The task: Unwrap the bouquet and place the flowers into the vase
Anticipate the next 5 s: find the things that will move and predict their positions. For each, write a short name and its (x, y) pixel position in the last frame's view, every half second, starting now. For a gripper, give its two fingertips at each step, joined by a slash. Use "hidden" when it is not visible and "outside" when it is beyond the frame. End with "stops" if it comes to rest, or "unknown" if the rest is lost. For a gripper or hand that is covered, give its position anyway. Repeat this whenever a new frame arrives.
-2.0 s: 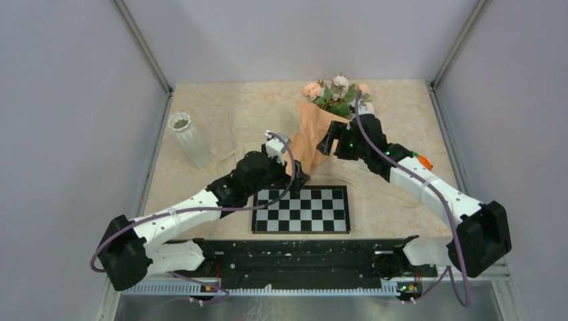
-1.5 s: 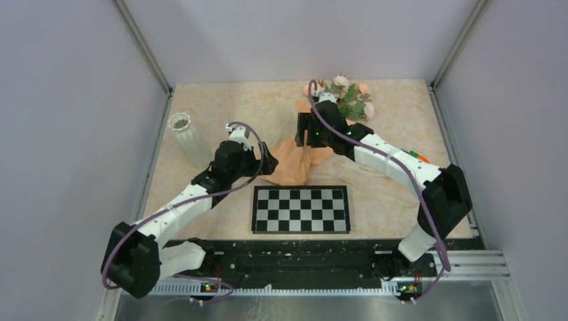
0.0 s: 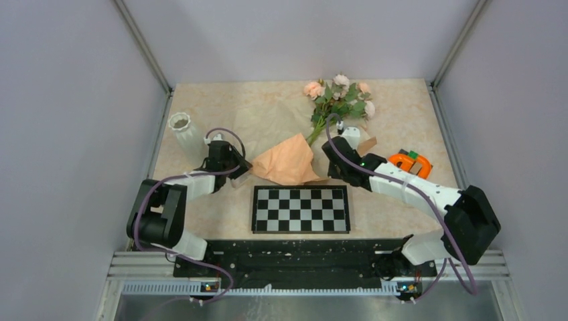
peach and beige wrapping paper: (300, 145) (300, 145) (301, 145) (303, 144) (306, 143) (308, 143) (312, 144) stops
robot's left gripper: (247, 168)/(251, 165) (256, 162)/(256, 162) (257, 159)/(257, 159) (252, 152)/(255, 151) (251, 142)/(267, 134) (252, 135)/(267, 125) (251, 134)/(264, 122) (252, 133)/(265, 121) (250, 133)/(263, 121) (238, 130)/(254, 118) (237, 154)/(254, 144)
robot's right gripper: (334, 168)/(334, 168) (347, 162)/(347, 162) (356, 169)/(358, 169) (359, 164)/(380, 170) (364, 135)/(387, 141) (376, 140)/(376, 140) (395, 175)/(396, 176) (397, 185)/(397, 185) (401, 175)/(412, 189) (397, 149)/(415, 162) (344, 152)/(357, 156)

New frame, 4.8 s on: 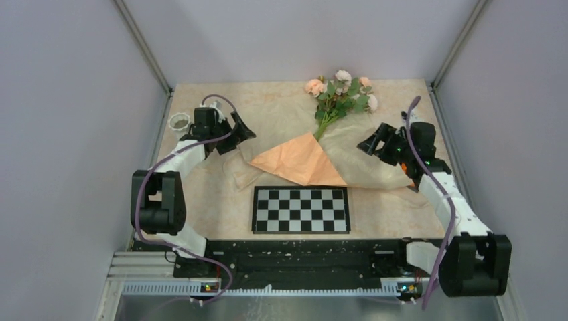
peach and beige wrapping paper: (316, 145) (316, 145) (316, 145) (316, 145) (315, 150) (312, 157) stops
robot's left gripper: (237, 146)/(254, 135) (233, 156)/(252, 147) (232, 162)/(251, 153) (232, 163)/(251, 153) (238, 149)/(257, 142) (270, 161)/(290, 158) (273, 191)/(293, 187) (271, 198)/(290, 194) (266, 200)/(286, 197) (274, 159)/(296, 159) (296, 135)/(312, 138)
robot's right gripper: (358, 145)/(373, 152) (328, 161)/(340, 164) (316, 159)/(321, 159) (303, 165)/(308, 164) (298, 192)/(302, 189) (301, 216)/(306, 212) (300, 212)/(308, 205) (304, 201)/(316, 199) (307, 204)/(320, 204) (325, 169)/(341, 171) (352, 154)/(366, 159)

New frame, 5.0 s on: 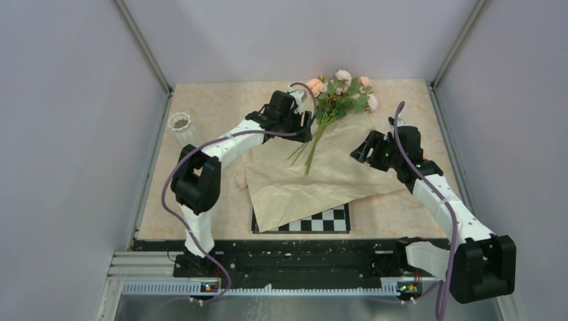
peach rose stem: (337, 108) (337, 108) (337, 108) (337, 108) (337, 108) (337, 108) (337, 105) (337, 102) (337, 100) (335, 98) (328, 95)
robot's left gripper: (296, 136)/(311, 139) (305, 145)/(314, 147) (304, 145)/(311, 147) (305, 149)/(311, 151) (303, 149)/(308, 150) (304, 151)/(307, 152) (308, 149)/(308, 149) (312, 145)/(312, 145) (312, 161)/(312, 161) (313, 174)/(313, 174) (294, 152)/(315, 157)
robot's right gripper: (352, 154)/(365, 159) (350, 164)/(361, 168) (348, 166)/(360, 171) (349, 167)/(360, 171) (349, 166)/(360, 171) (349, 168)/(360, 172) (350, 168)/(361, 173) (350, 165)/(362, 170) (335, 137)/(346, 142) (313, 133)/(316, 134) (315, 137)/(316, 137)

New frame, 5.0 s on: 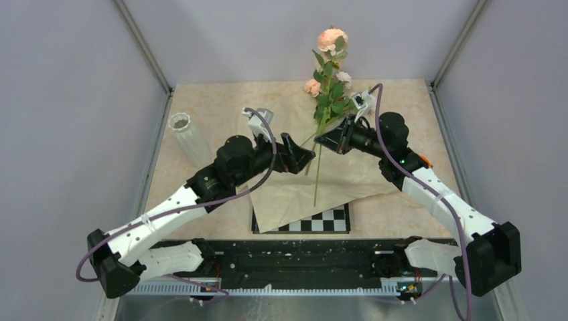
peach rose stem: (327, 96) (306, 111) (298, 116) (257, 89) (187, 49) (138, 30) (136, 39) (147, 62) (154, 72) (161, 82) (165, 86)
robot's left gripper: (293, 148)/(314, 152) (299, 129)/(316, 130) (305, 128)/(306, 128) (281, 114)/(281, 114) (193, 58)/(194, 58) (137, 37)/(137, 37) (137, 46)/(137, 46) (156, 81)/(156, 81) (162, 92)/(162, 92) (162, 99)/(168, 97) (158, 105)/(177, 100)
robot's right gripper: (315, 138)/(315, 138) (303, 163)/(303, 163) (298, 165)/(298, 165) (304, 157)/(319, 147) (335, 151)/(356, 148) (341, 155)/(363, 154) (341, 160)/(362, 159) stops

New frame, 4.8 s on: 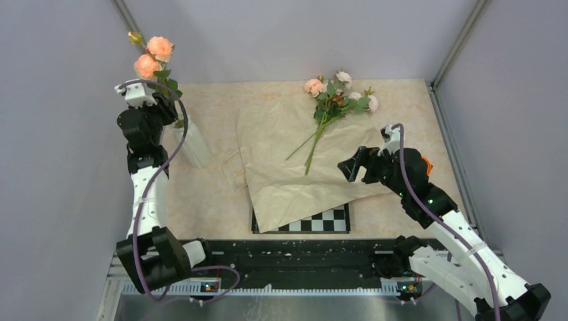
robot's left gripper: (159, 100)/(172, 98) (154, 108)/(181, 101) (160, 119)/(187, 112) (192, 128)/(217, 125) stops
robot's right gripper: (340, 163)/(361, 161) (339, 164)/(359, 162) (325, 154)/(344, 155) (309, 138)/(321, 143) (300, 139)/(309, 145) (300, 133)/(307, 139) (298, 131)/(305, 137) (298, 137)/(303, 142) (296, 135)/(300, 140) (299, 135)/(299, 136) (305, 132)/(306, 133)

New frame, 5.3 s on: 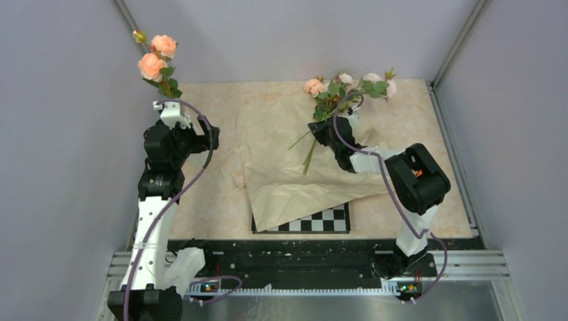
pale pink rose stem: (351, 102) (352, 76) (340, 68) (309, 84) (290, 98) (285, 103) (283, 101) (250, 85) (188, 60) (146, 43) (130, 41)
robot's left gripper: (192, 131)/(218, 129) (219, 134)/(243, 137) (274, 128)/(287, 132) (296, 122)/(304, 124) (297, 113)/(302, 116) (298, 114)/(298, 114) (296, 114)/(296, 114) (261, 104)/(261, 104) (202, 75)/(202, 75) (152, 54)/(152, 54) (141, 58)/(141, 58)
robot's right gripper: (309, 125)/(310, 126) (313, 116)/(314, 116) (313, 140)/(314, 139) (304, 159)/(305, 158) (297, 178)/(298, 178) (296, 180)/(296, 179) (295, 180)/(297, 174) (303, 164)/(315, 149) (336, 144)/(353, 141) stops

